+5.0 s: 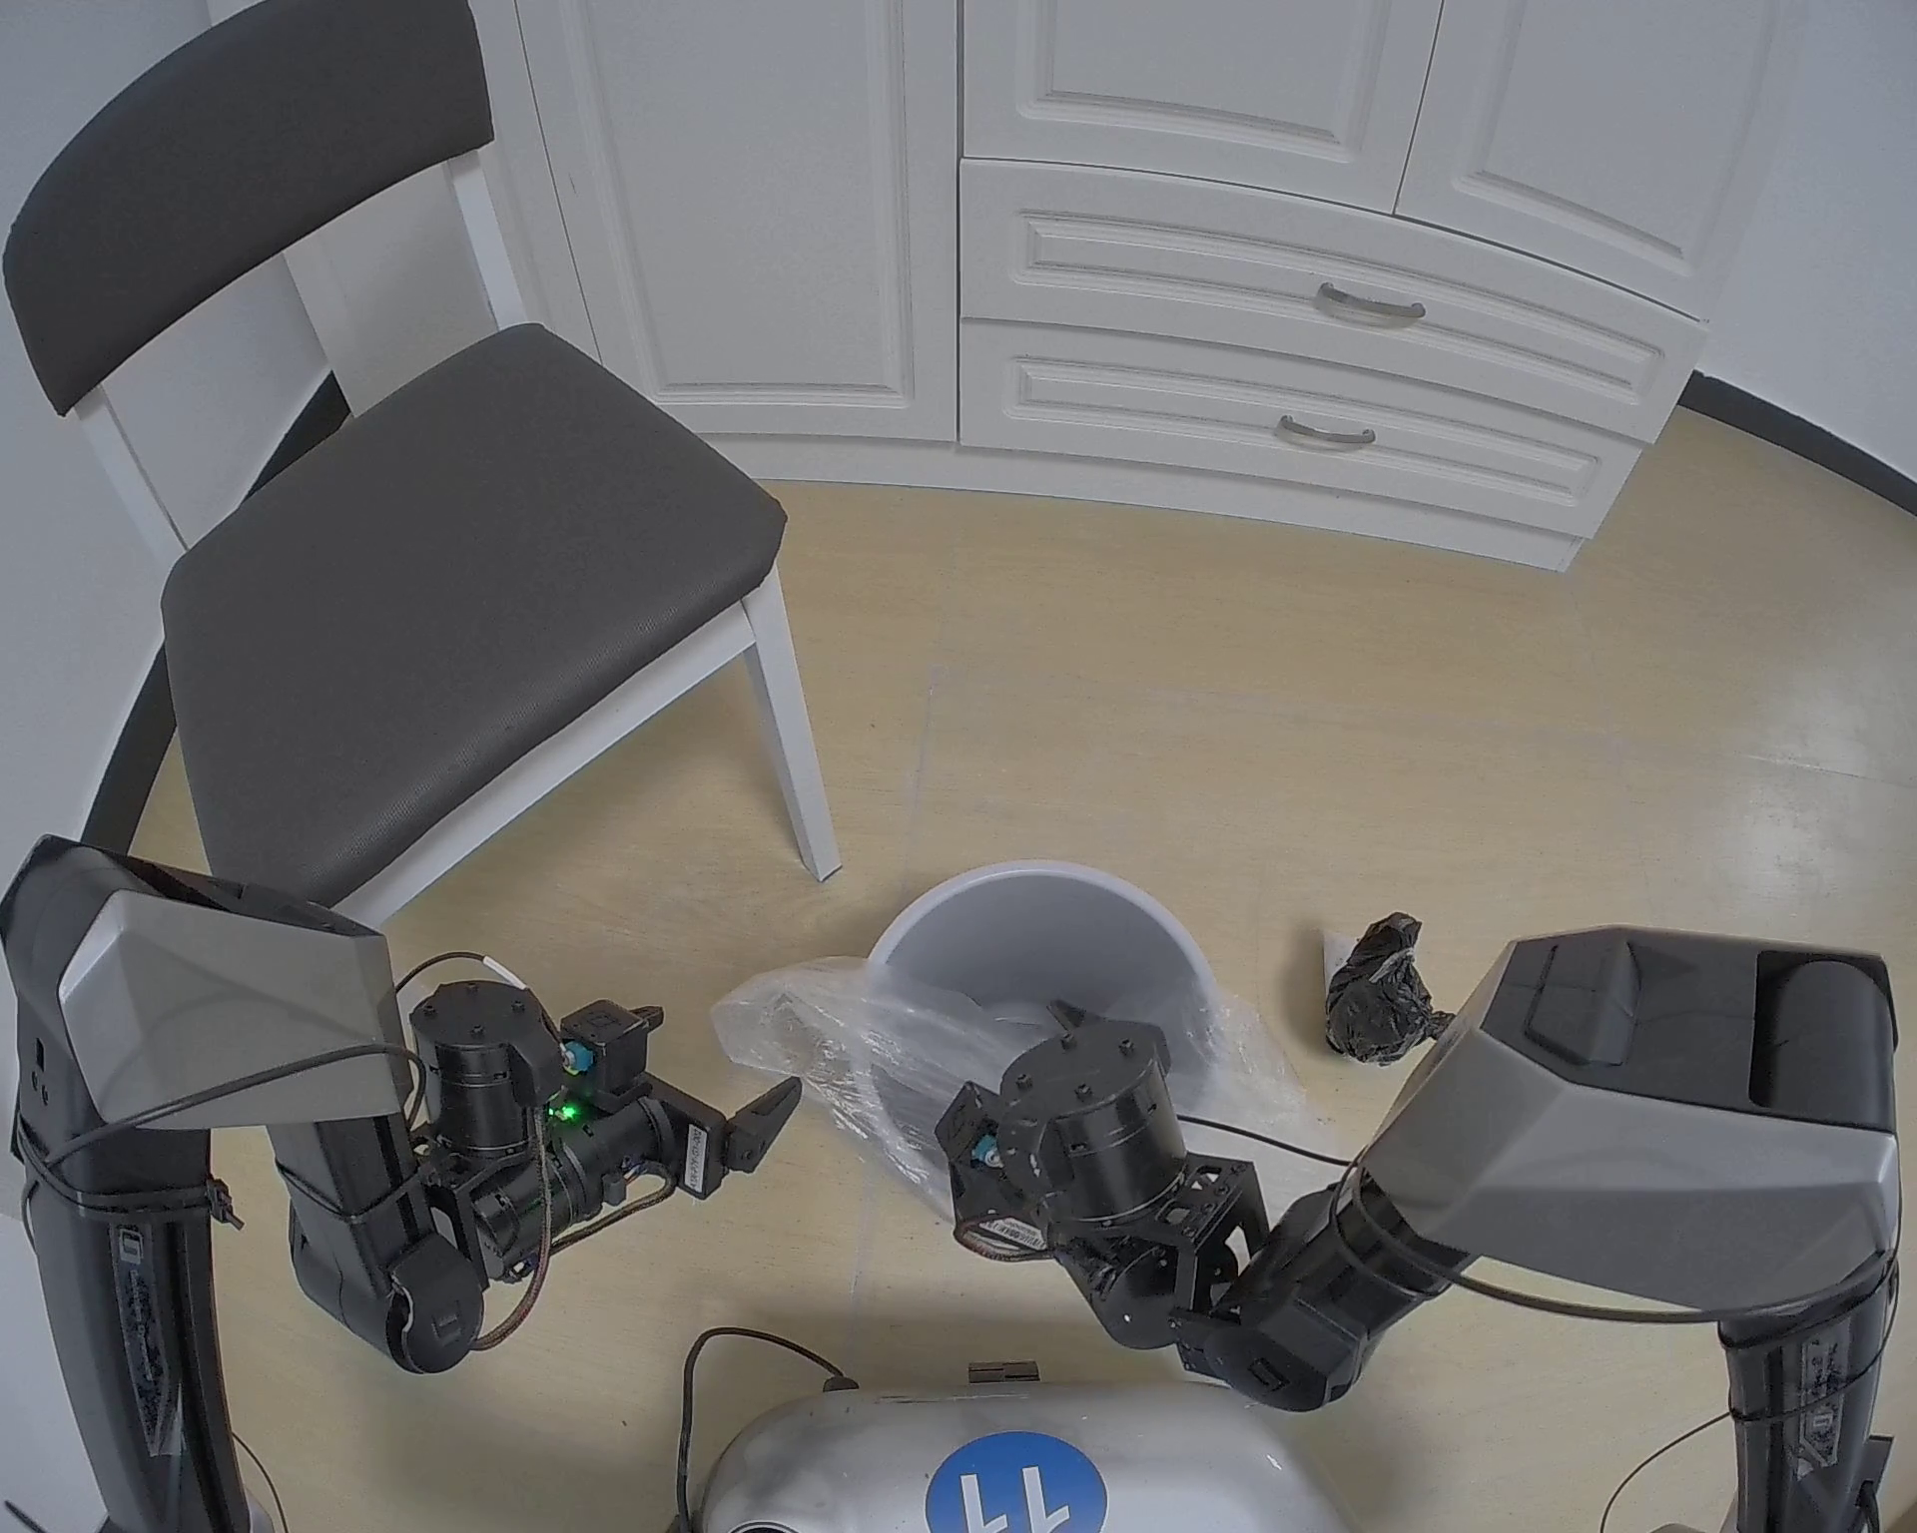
clear plastic bag: [1045, 1099] [1043, 1091] [1045, 1071] [1058, 1042] [1057, 1017] [1046, 1006] [1048, 1018] stops
robot's right gripper: [966, 1146]/[1059, 1009] [1016, 1043]/[1022, 1035] [1031, 925]/[1037, 918] [1064, 822]/[1069, 818] [1058, 748]/[1065, 744] [989, 773]/[1113, 702] [1032, 785]/[1168, 687] [1034, 1075]/[1149, 936] [941, 1176]/[1063, 1056] [965, 1122]/[1086, 1030] [967, 1121]/[1088, 1035]

